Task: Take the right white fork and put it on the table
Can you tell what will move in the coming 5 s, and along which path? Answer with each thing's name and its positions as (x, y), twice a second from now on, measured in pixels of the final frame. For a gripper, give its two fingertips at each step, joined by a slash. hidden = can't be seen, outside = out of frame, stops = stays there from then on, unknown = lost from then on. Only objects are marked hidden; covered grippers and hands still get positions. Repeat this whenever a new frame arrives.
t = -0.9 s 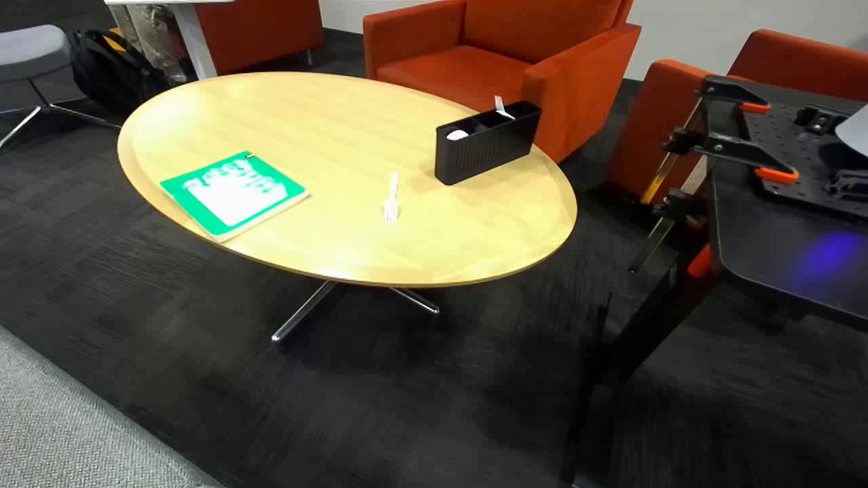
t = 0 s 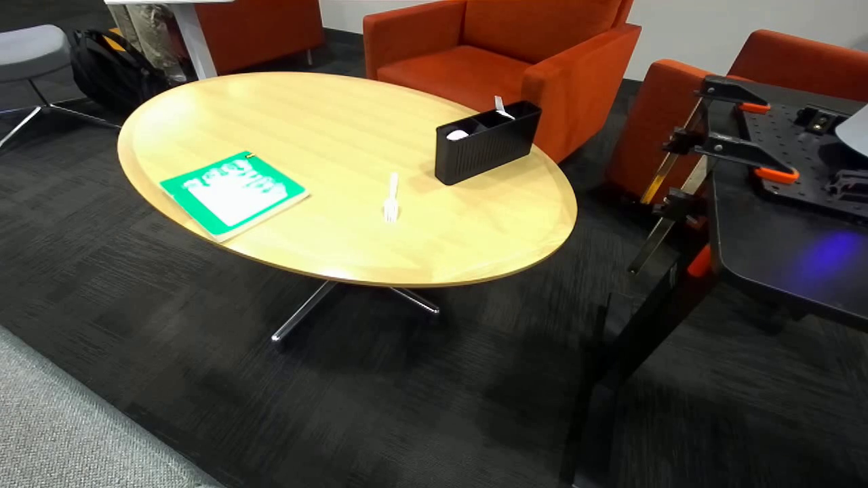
white plastic fork: (506, 126) (506, 126) (506, 126) (506, 126) (506, 126) (506, 126) (506, 126) (506, 126) (508, 124) (511, 117) (511, 78)
gripper: outside outside outside/(548, 6) (572, 3)/(539, 14) (553, 34)/(518, 44) (534, 65)/(499, 73) (522, 83)/(488, 91) (517, 93)/(486, 100) (507, 101)/(496, 104) (502, 96)/(500, 96) (502, 59)/(501, 59)

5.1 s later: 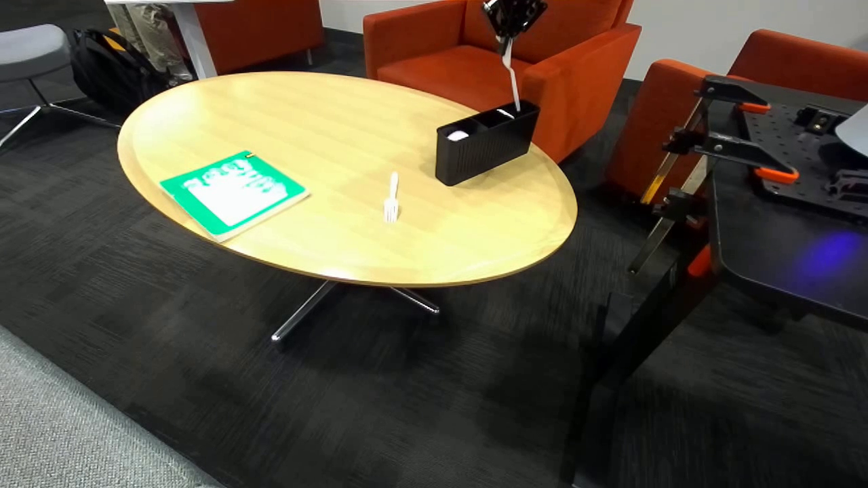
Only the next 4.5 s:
white plastic fork: (511, 72) (511, 32) (523, 45) (538, 61) (532, 85) (516, 129) (499, 160) (487, 188) (496, 197) (496, 197)
gripper: (503, 51)/(502, 51) outside (510, 21)/(509, 22) (521, 43)/(519, 44) (515, 60)/(514, 61) (502, 123)/(500, 124) (483, 166)/(482, 168) (467, 178)/(464, 181) (462, 156)/(440, 180) (456, 88)/(415, 119)

